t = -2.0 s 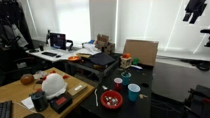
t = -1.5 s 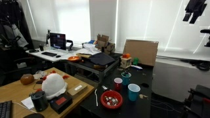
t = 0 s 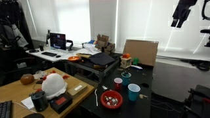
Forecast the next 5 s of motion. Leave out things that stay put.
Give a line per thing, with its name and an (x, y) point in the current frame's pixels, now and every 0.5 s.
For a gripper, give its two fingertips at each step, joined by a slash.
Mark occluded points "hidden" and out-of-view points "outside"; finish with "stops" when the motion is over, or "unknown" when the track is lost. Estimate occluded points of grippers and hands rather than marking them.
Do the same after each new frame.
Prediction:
gripper: (177, 28)/(172, 27) (155, 40)/(151, 41) (140, 54)/(136, 56) (130, 65)/(126, 68) (124, 76)/(120, 81) (120, 83)/(116, 88) (119, 82)/(115, 88) stops

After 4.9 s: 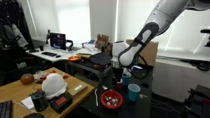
gripper: (119, 82)/(115, 88) (119, 82)/(115, 88) (118, 82)/(115, 88) (114, 86)/(110, 92) (112, 93)/(106, 99) (115, 96)/(109, 102) (115, 99)/(109, 104) (118, 97)/(111, 103) (115, 99)/(112, 102) (113, 100)/(113, 100) (112, 101)/(112, 101)

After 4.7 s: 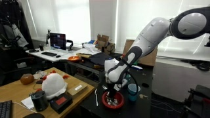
long wrapped candy: (113, 103) (113, 103) (115, 98) (118, 93) (120, 88) (126, 86) (131, 83) (133, 80) (133, 81) hidden hidden
gripper: (113, 100)/(113, 100) (112, 101)/(112, 101) (111, 97)/(111, 97) (112, 94)/(112, 94) (117, 88)/(117, 88) (122, 83)/(122, 83) (128, 83)/(128, 83) (131, 80)/(131, 80) (131, 81)/(130, 81) (131, 83)/(130, 85) (127, 84)/(124, 89)

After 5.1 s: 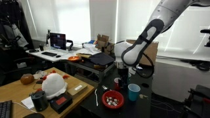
red plastic bowl: (113, 100) (113, 100) (112, 98) (111, 95) (112, 94) (109, 95) (108, 96) stops
gripper: (126, 84)/(123, 89) (116, 88)/(112, 94) (111, 93)/(106, 98) (108, 94)/(103, 99) (107, 96)/(101, 100) (104, 98)/(99, 103) (104, 97)/(100, 102) (106, 93)/(100, 98) (109, 91)/(104, 96) (112, 95)/(107, 101) (112, 96)/(107, 103)

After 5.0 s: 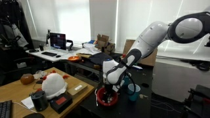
small silver foil candy: hidden hidden hidden hidden (108, 99) (112, 96) (117, 93) (128, 91) (140, 86) (142, 83) (141, 82)
gripper: (112, 96)/(107, 103) (109, 99)/(107, 104) (107, 103)/(107, 103) (107, 102)/(107, 102) (110, 97)/(110, 97) (113, 97)/(113, 97) (119, 100)/(119, 100) (129, 94)/(129, 94) (144, 87)/(144, 87) (145, 85)/(145, 85) (144, 86)/(144, 86)

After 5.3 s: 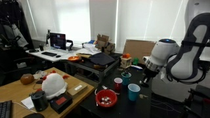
gripper: (143, 85)/(143, 85) (140, 85)/(140, 85) (138, 81)/(136, 85) (125, 87)/(122, 96) (112, 92)/(110, 102) (107, 87)/(104, 95) (104, 93)/(100, 100) (103, 94)/(98, 101) (103, 94)/(98, 100) (107, 95)/(101, 101) (113, 97)/(108, 103)

